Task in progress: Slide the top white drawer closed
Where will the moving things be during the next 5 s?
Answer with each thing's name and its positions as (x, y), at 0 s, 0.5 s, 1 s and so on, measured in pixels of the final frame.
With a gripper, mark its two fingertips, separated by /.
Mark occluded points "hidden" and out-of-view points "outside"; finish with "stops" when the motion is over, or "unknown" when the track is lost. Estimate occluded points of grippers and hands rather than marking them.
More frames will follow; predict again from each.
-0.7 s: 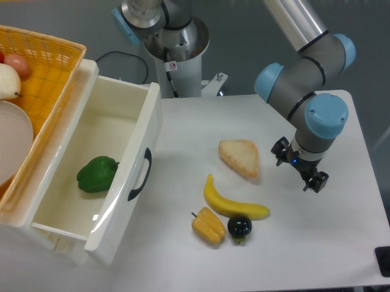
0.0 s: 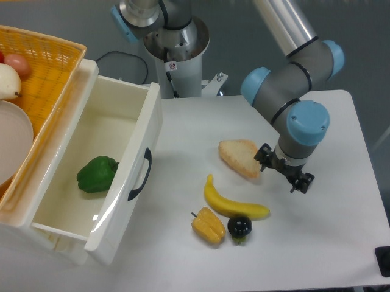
white drawer with black handle: (102, 167) (102, 167) (102, 167) (102, 167) (102, 167) (102, 167) (102, 167) (101, 167) (99, 166) (96, 164) (91, 163)
green bell pepper: (97, 175) (97, 175) (97, 175) (97, 175) (97, 175) (97, 175) (97, 175) (96, 174) (93, 173) (90, 172) (84, 170)
gripper: (291, 190)/(263, 170) (282, 180)/(250, 169) (260, 185)/(228, 177) (198, 180)/(197, 180) (166, 184)/(165, 183) (163, 183)/(161, 182) (158, 170)/(156, 169) (154, 167)/(153, 166) (152, 165)/(150, 164) (148, 164)/(145, 162) (142, 162)/(140, 160)

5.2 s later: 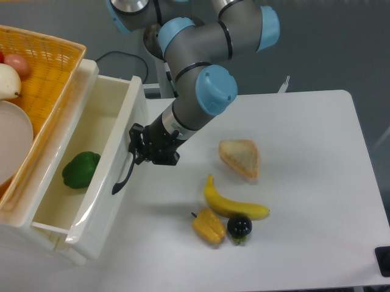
white drawer with black handle: (89, 162) (83, 161) (78, 159) (73, 158) (68, 157) (62, 156) (57, 156) stops
green bell pepper: (82, 170) (76, 169) (70, 167) (64, 166) (58, 165) hidden hidden hidden hidden hidden hidden
gripper: (140, 161)/(138, 160) (132, 160)/(129, 158) (126, 158)/(124, 156) (121, 157)/(118, 154) (117, 155)/(113, 153) (109, 154)/(106, 152) (105, 154)/(102, 152) (126, 161)/(116, 154) (186, 170)/(169, 161) (266, 168)/(233, 155) (323, 157)/(291, 142)

